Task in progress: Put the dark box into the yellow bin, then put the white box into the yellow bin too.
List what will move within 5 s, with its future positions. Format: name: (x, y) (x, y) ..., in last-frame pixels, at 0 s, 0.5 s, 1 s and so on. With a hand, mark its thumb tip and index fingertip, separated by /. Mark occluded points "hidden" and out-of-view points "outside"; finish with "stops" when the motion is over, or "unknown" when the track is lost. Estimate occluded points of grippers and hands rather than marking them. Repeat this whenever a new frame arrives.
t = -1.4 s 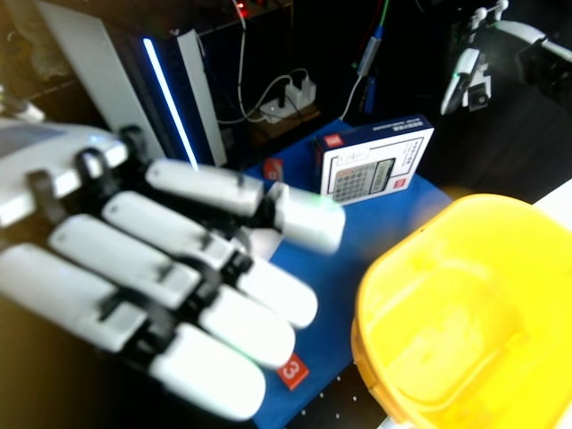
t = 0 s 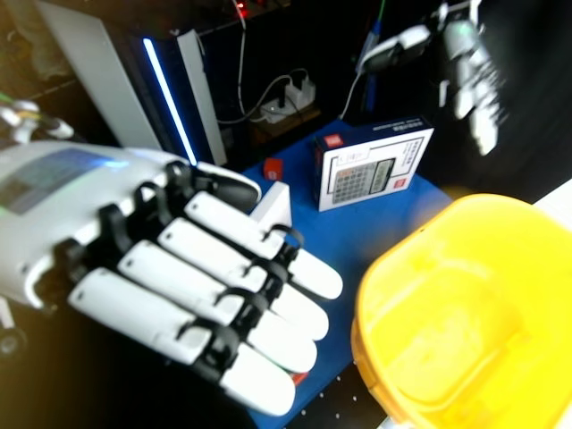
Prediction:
dark blue calculator box: (372, 163) (370, 164) (369, 166) (379, 160) (405, 141) (432, 122) (476, 124) (515, 144) (497, 214) (464, 298) (482, 312)
left robot hand: (256, 195)/(338, 288) (255, 198)/(332, 293) (254, 202)/(327, 297) (256, 203)/(325, 299) (260, 200)/(330, 295) (265, 198)/(334, 290) (285, 190)/(359, 275) (307, 189)/(386, 262) (302, 180)/(386, 246) (290, 168)/(379, 230) (264, 161)/(352, 201)
right robot hand: (362, 68)/(486, 150) (366, 93)/(446, 160) (371, 118)/(406, 169) (384, 122)/(395, 163) (411, 94)/(427, 133) (438, 66)/(459, 103) outside outside outside (492, 108)/(570, 112) (492, 107)/(570, 108)

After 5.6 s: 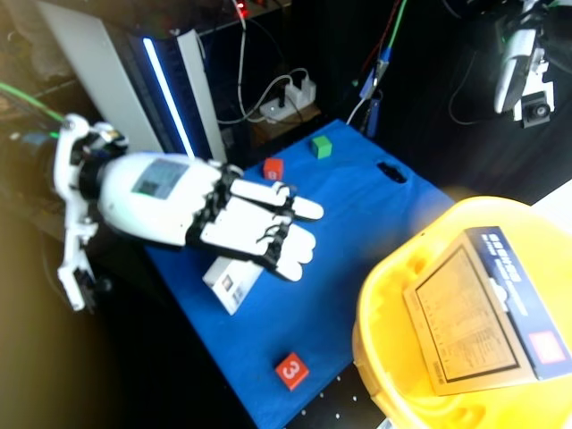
dark blue calculator box: (484, 312) (483, 312) (483, 312) (483, 312) (483, 312) (483, 312) (483, 312) (483, 312) (488, 318) (496, 329) (504, 339)
white box: (251, 248) (251, 248) (258, 246) (278, 235) (304, 216) (321, 220) (330, 253) (347, 292) (382, 310) (426, 311) (470, 312)
left robot hand: (241, 176)/(321, 213) (240, 202)/(314, 233) (242, 215)/(293, 239) (257, 210)/(303, 225) (257, 199)/(332, 193) (238, 207)/(356, 182) (231, 224)/(373, 200) (249, 242)/(400, 240) (269, 240)/(421, 246) (278, 224)/(433, 220) (287, 208)/(446, 195)
right robot hand: (499, 111)/(570, 107) (499, 105)/(570, 105) (505, 101)/(570, 104) (503, 100)/(570, 104) (498, 108)/(570, 107) (488, 116)/(570, 111) (470, 126)/(570, 115) (455, 126)/(570, 115) (451, 122)/(570, 113) (452, 119)/(569, 112) (453, 116)/(568, 110)

